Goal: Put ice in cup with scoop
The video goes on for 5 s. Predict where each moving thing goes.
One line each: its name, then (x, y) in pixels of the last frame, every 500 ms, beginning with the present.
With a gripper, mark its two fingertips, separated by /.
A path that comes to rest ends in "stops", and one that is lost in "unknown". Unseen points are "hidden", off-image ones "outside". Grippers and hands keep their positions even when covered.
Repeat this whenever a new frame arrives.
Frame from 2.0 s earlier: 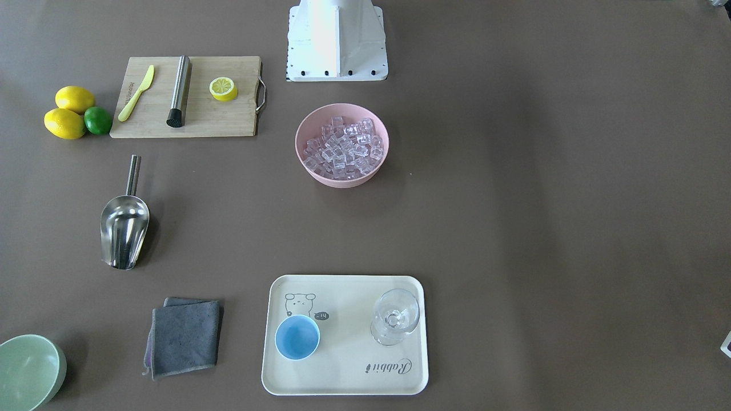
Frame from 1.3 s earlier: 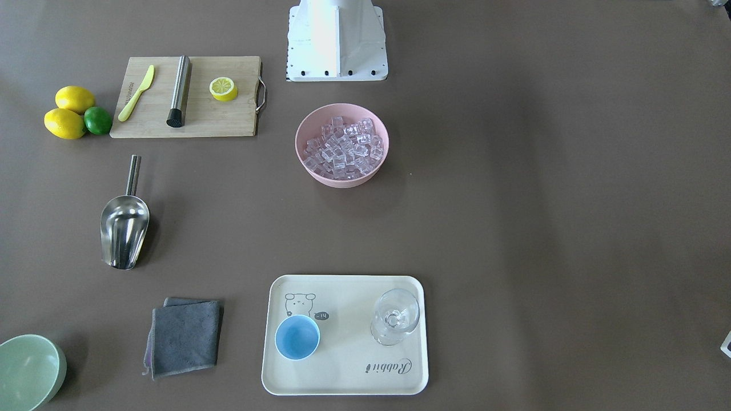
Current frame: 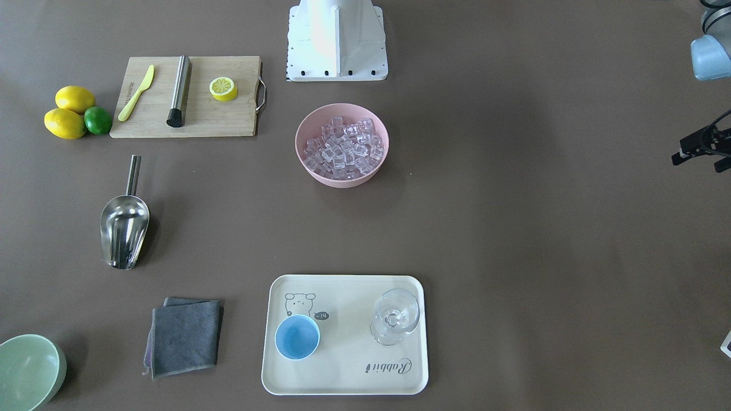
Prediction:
metal scoop: (126, 220) (126, 220) (126, 220) (126, 220) (126, 220) (124, 211) (119, 192) (140, 171) (175, 148) (209, 126) (235, 118)
robot's left gripper: (707, 170)/(668, 163) (622, 179)/(587, 161) (564, 181)/(535, 155) (507, 175)/(483, 144) (461, 170)/(444, 134) (442, 166)/(430, 131) (421, 158)/(412, 125) (416, 165)/(408, 133) (407, 164)/(400, 132) stops
robot's right gripper: outside (71, 181)/(30, 180) (130, 173)/(90, 174) (152, 174)/(113, 175) (152, 178)/(124, 178) (144, 174)/(135, 174) (139, 148)/(129, 148) (135, 138)/(125, 142) (142, 136)/(134, 143) (151, 113)/(147, 121) (174, 94)/(172, 104)

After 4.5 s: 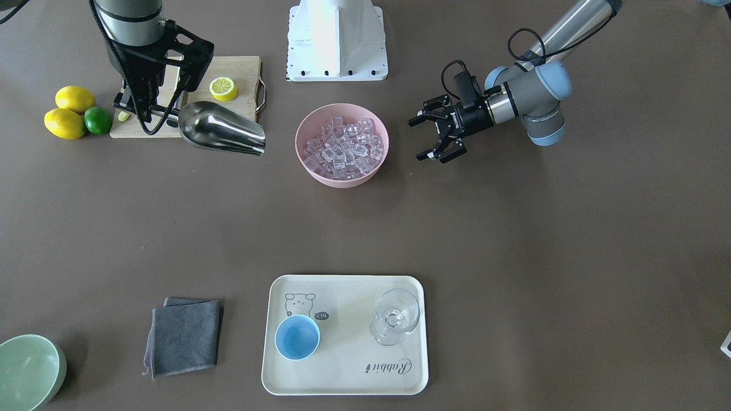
metal scoop: (210, 126) (236, 118) (262, 110) (274, 109) (277, 111) (280, 113) (284, 118) (288, 124) (293, 129) (299, 133) (305, 138)
robot's left gripper: (411, 160)/(404, 129) (409, 162)/(402, 131) (397, 169)/(390, 138) (386, 173)/(380, 142) (379, 171)/(372, 140) stops
robot's right gripper: (151, 112)/(147, 120) (175, 94)/(173, 104) (210, 92)/(209, 101) (222, 88)/(221, 97) (223, 85)/(221, 95) (227, 87)/(225, 96) (225, 92)/(223, 101) (235, 100)/(233, 109) (243, 107)/(241, 115) (251, 115)/(249, 123) (260, 122)/(258, 130)

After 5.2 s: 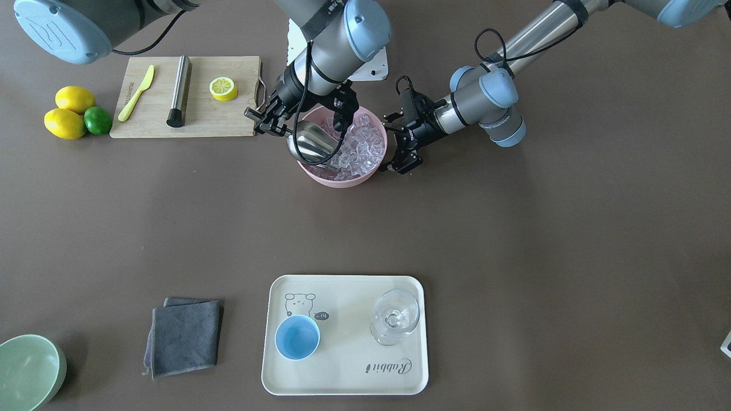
metal scoop: (307, 139) (311, 143) (314, 146) (317, 148) (319, 149) (322, 149) (325, 148) (328, 141) (333, 122) (322, 126) (294, 152)
clear ice cube: (356, 169) (359, 169) (363, 170) (366, 170) (369, 175) (373, 191) (377, 207) (382, 223) (388, 238) (392, 245) (392, 245)
clear ice cube: (358, 159) (361, 160) (366, 161) (370, 162) (373, 165) (376, 171) (380, 177) (386, 189) (399, 213) (405, 225) (405, 225)
clear ice cube: (369, 152) (372, 154) (376, 156) (381, 160) (386, 164) (394, 171) (403, 177) (408, 181) stops
small heap of ice cubes: (342, 160) (344, 162) (346, 163) (349, 164) (351, 164) (354, 162) (356, 161) (358, 152) (360, 130) (342, 133) (304, 158)
robot's left gripper: (374, 171)/(368, 140) (375, 172)/(369, 141) (376, 172)/(369, 141) (376, 172)/(370, 141) (376, 173)/(370, 142) (377, 173)/(370, 142) (378, 174)/(371, 143) (387, 181)/(381, 149) (399, 193)/(394, 160) (402, 195)/(397, 163) (425, 206)/(418, 172)
robot's right gripper: (260, 123)/(258, 130) (260, 126)/(258, 133) (266, 129)/(263, 136) (268, 128)/(264, 135) (274, 134)/(270, 141) (273, 134)/(269, 140) (273, 133)/(269, 140) (286, 133)/(281, 140) (285, 118)/(281, 125) (296, 107)/(289, 114) (275, 126)/(267, 133)

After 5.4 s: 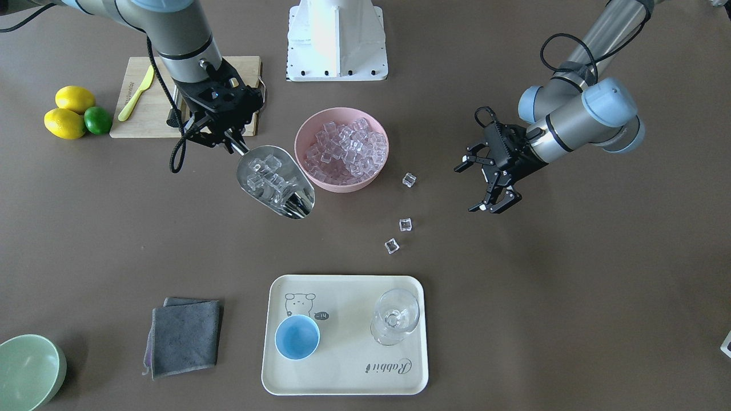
metal scoop: (270, 175) (261, 207) (252, 239) (258, 261) (265, 280) (270, 293) (268, 281) (267, 274) (267, 267) (233, 255) (188, 241)
small heap of ice cubes: (271, 180) (262, 209) (252, 238) (259, 264) (268, 290) (276, 309) (279, 305) (290, 321) (300, 339) stops
robot's left gripper: (464, 211)/(452, 175) (519, 219)/(498, 184) (581, 229)/(552, 197) (662, 215)/(624, 189) (726, 174)/(683, 158) outside outside stops
robot's right gripper: (240, 145)/(232, 151) (221, 156)/(211, 161) (227, 179)/(216, 184) (234, 207)/(223, 211) (244, 221)/(232, 225) (246, 217)/(234, 222) (241, 202)/(230, 207) (237, 192)/(225, 196) (236, 190)/(225, 195) (235, 188)/(223, 193) (193, 180)/(180, 185)

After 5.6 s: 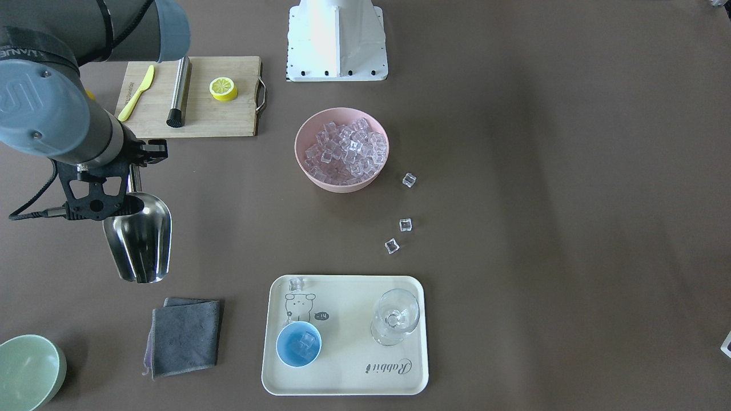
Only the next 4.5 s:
metal scoop: (137, 225) (131, 215) (124, 204) (121, 209) (119, 216) stops
robot's right gripper: (145, 162)/(132, 163) (124, 153)/(112, 153) (129, 152)/(118, 153) (134, 161)/(124, 162) (139, 171)/(121, 172) (126, 176)/(80, 177) outside outside outside outside

